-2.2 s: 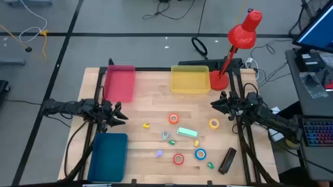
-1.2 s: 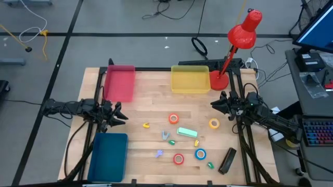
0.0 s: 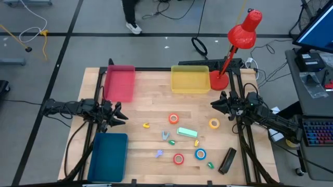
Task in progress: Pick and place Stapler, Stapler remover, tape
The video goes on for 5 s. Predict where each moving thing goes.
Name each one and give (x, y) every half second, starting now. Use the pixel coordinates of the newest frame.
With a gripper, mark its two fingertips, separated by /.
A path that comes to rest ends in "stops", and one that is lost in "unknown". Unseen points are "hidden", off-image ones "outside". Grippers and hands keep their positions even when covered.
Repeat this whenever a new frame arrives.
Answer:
robot's left gripper: (128, 120)/(126, 123) (128, 120)/(126, 123) (128, 119)/(126, 123) (128, 119)/(126, 123) (129, 115)/(128, 119) (130, 111)/(129, 115) stops
robot's right gripper: (211, 106)/(210, 104) (211, 106)/(210, 104) (211, 106)/(210, 104) (211, 105)/(210, 103) (213, 112)/(212, 110) (224, 119)/(221, 116) (212, 136)/(209, 133) (214, 159)/(211, 157) (228, 165)/(226, 162) (235, 159)/(233, 156) (230, 156)/(229, 153)

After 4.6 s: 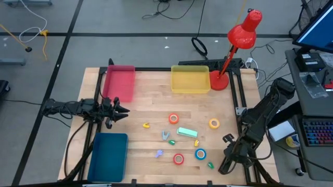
black stapler: (227, 161) (227, 161) (227, 161) (227, 161) (227, 160) (225, 159) (220, 156) (220, 156) (215, 158) (198, 128) (188, 115)
robot's left gripper: (130, 111)/(129, 115) (130, 111)/(129, 115) (130, 111)/(129, 115) (130, 111)/(129, 115) (130, 111)/(129, 115) (130, 111)/(129, 115) (130, 111)/(129, 115) (128, 109)/(127, 113) (130, 105)/(129, 109) (133, 104)/(132, 107) (138, 105)/(138, 109)
robot's right gripper: (235, 159)/(233, 156) (230, 156)/(228, 153) (229, 156)/(226, 151) (235, 160)/(229, 153) (233, 161)/(227, 154) (230, 155)/(226, 149) (227, 154)/(224, 150) (230, 158)/(228, 154) (220, 160)/(217, 156) (197, 130)/(198, 125) (185, 108)/(187, 103)

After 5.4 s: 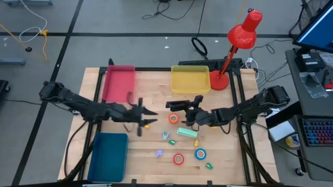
black stapler: (180, 105) (180, 107) (181, 108) (181, 107) (180, 108) (180, 108) (180, 109) (180, 109) (171, 104) (148, 92) (123, 80)
robot's left gripper: (159, 114)/(159, 119) (175, 111)/(175, 116) (176, 107)/(176, 111) (177, 107)/(178, 114) (179, 105)/(179, 113) (181, 103)/(180, 111) (182, 103)/(181, 110) (181, 106)/(181, 111) (173, 100)/(174, 104) (145, 84)/(148, 88) (118, 77)/(123, 78)
robot's right gripper: (183, 106)/(184, 102) (186, 109)/(187, 105) (186, 110)/(187, 106) (186, 109)/(187, 105) (185, 110)/(186, 106) (184, 110)/(185, 106) (184, 111)/(185, 107) (183, 115)/(184, 108) (185, 113)/(188, 103) (191, 107)/(195, 99) (197, 108)/(200, 99)

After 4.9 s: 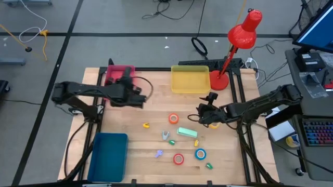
black stapler: (125, 80) (112, 78) (113, 78) (113, 78) (113, 78) (114, 80) (115, 81) (115, 81) (116, 79) (115, 82) (115, 84)
robot's left gripper: (122, 77)/(127, 79) (111, 76)/(116, 77) (119, 69)/(123, 69) (115, 72)/(119, 71) (115, 75)/(119, 75) (117, 70)/(122, 69) (113, 79)/(118, 79) (114, 81)/(118, 81) (113, 80)/(117, 80) (112, 82)/(118, 83) (111, 77)/(118, 78)
robot's right gripper: (197, 107)/(200, 98) (201, 119)/(202, 109) (207, 127)/(205, 116) (206, 127)/(205, 116) (206, 127)/(205, 116) (206, 127)/(205, 116) (206, 128)/(205, 117) stops

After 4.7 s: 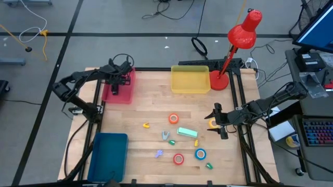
robot's left gripper: (111, 81)/(119, 82) (116, 77)/(123, 78) (141, 95)/(145, 100) (146, 109)/(148, 114) (147, 109)/(149, 115) (147, 108)/(149, 114) (147, 108)/(149, 114) (147, 108)/(149, 114) (147, 108)/(149, 114) (150, 108)/(152, 114) (160, 112)/(162, 119)
robot's right gripper: (206, 130)/(205, 119) (206, 130)/(204, 119) (202, 131)/(200, 120) (191, 131)/(190, 121) (194, 130)/(195, 121) (194, 133)/(196, 123) (195, 135)/(196, 126) (193, 136)/(194, 127) (193, 134)/(194, 127) stops

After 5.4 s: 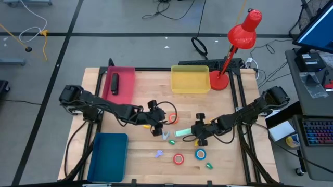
mint green stapler: (185, 132) (184, 123) (183, 115) (182, 111) (181, 111) (180, 112) (170, 105) (150, 94) hidden (124, 81) (123, 79)
robot's left gripper: (166, 113)/(168, 120) (169, 116)/(170, 123) (174, 112)/(175, 119) (179, 107)/(180, 114) (179, 104)/(180, 111) (180, 107)/(180, 111) (170, 105)/(171, 109) (144, 87)/(147, 90) (126, 79)/(129, 80) (125, 79)/(129, 80) (122, 79)/(126, 79)
robot's right gripper: (192, 132)/(192, 128) (192, 126)/(192, 121) (190, 114)/(191, 110) (190, 111)/(191, 107) (187, 111)/(188, 107) (187, 112)/(188, 108) (187, 116)/(190, 105) (193, 115)/(196, 104) (197, 116)/(199, 105) (199, 120)/(201, 109) (206, 131)/(204, 119)

